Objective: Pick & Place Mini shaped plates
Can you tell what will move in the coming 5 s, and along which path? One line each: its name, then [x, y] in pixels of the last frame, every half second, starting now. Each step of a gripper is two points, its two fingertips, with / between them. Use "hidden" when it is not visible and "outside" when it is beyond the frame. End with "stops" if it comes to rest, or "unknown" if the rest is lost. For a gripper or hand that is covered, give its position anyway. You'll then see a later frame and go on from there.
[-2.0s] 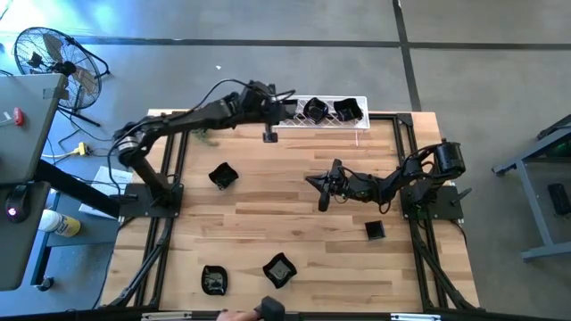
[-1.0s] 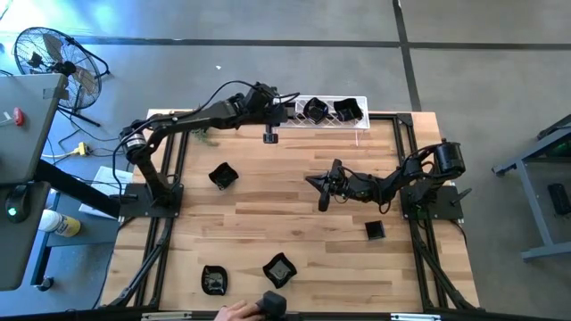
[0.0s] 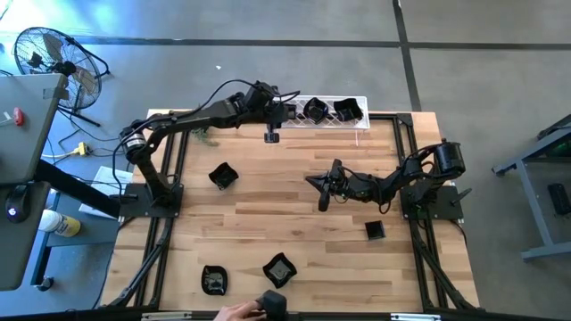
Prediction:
robot's left gripper: [287, 112]/[287, 118] [285, 117]/[285, 118] [284, 114]/[284, 115] [283, 116]/[283, 116] [284, 111]/[284, 111] [284, 110]/[284, 110] [284, 109]/[284, 110] [284, 109]/[284, 110] [283, 107]/[284, 113] [279, 122]/[279, 122] [261, 144]/[261, 144]

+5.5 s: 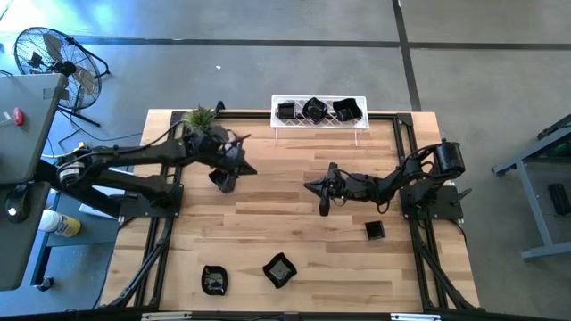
black wavy-edged mini plate: [279, 270] [279, 270] [279, 270] [279, 269] [280, 262] [295, 239] [330, 208] [341, 185] [344, 177] [345, 174] [337, 173]
robot's right gripper: [304, 185]/[304, 185] [296, 224]/[296, 223] [292, 259]/[294, 255] [287, 262]/[289, 258] [288, 259]/[288, 259] [297, 230]/[297, 230] [333, 200]/[333, 200] [347, 178]/[347, 177] [348, 167]/[351, 164] [340, 181]/[344, 177] [334, 188]/[340, 181]

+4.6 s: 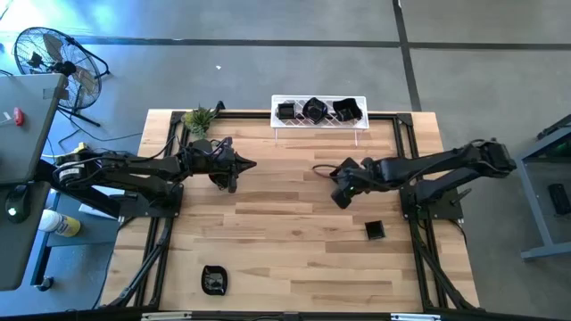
black wavy-edged mini plate: [345, 173] [335, 173] [335, 173] [335, 174] [335, 175] [337, 175] [342, 170] [344, 159] [346, 114] stops
robot's right gripper: [339, 185]/[344, 181] [335, 186]/[341, 180] [336, 185]/[339, 182] [332, 186]/[337, 182] [333, 190]/[336, 188] [337, 189]/[337, 189] [336, 185]/[336, 185] [340, 173]/[340, 173] [340, 124]/[340, 124] [341, 110]/[341, 110] [342, 111]/[342, 110]

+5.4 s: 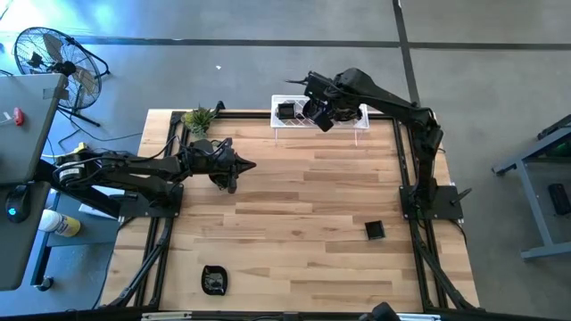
robot's right gripper: [341, 111]/[345, 107] [341, 112]/[343, 111] [341, 113]/[345, 110] [341, 112]/[344, 110] [338, 112]/[341, 110] [340, 110]/[340, 110] [344, 108]/[344, 108] [343, 116]/[348, 113] [342, 125]/[345, 120] [341, 123]/[345, 119] [345, 121]/[348, 116]

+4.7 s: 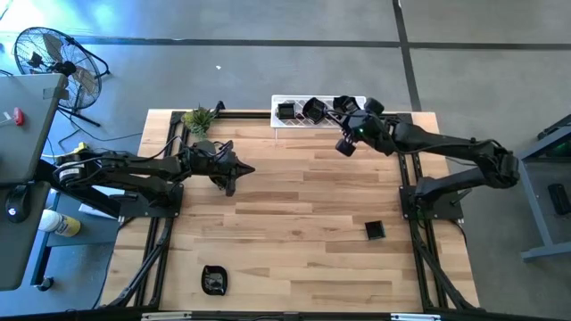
robot's right gripper: [343, 123]/[347, 118] [345, 120]/[348, 115] [345, 116]/[346, 116] [349, 111]/[349, 111] [345, 116]/[345, 116] [344, 117]/[345, 112] [336, 120]/[336, 120] [344, 114]/[344, 114] [339, 111]/[341, 109] [343, 118]/[344, 117] [342, 110]/[342, 110]

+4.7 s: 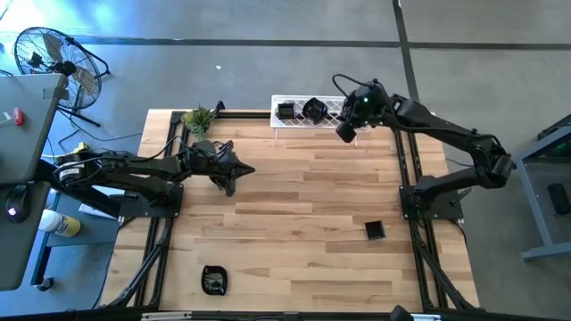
black square mini plate: [375, 230] [375, 230] [375, 230] [375, 230] [375, 230] [373, 230] [368, 229] [332, 206] [310, 198] [295, 194] [279, 190]
robot's right gripper: [342, 115]/[342, 114] [340, 113]/[340, 113] [341, 111]/[341, 111] [341, 168]/[341, 167] [362, 223]/[364, 217] [372, 223]/[372, 218] [369, 225]/[369, 224] [338, 206]/[338, 206] [303, 184]/[303, 184] [291, 173]/[292, 173] [296, 178]/[296, 178]

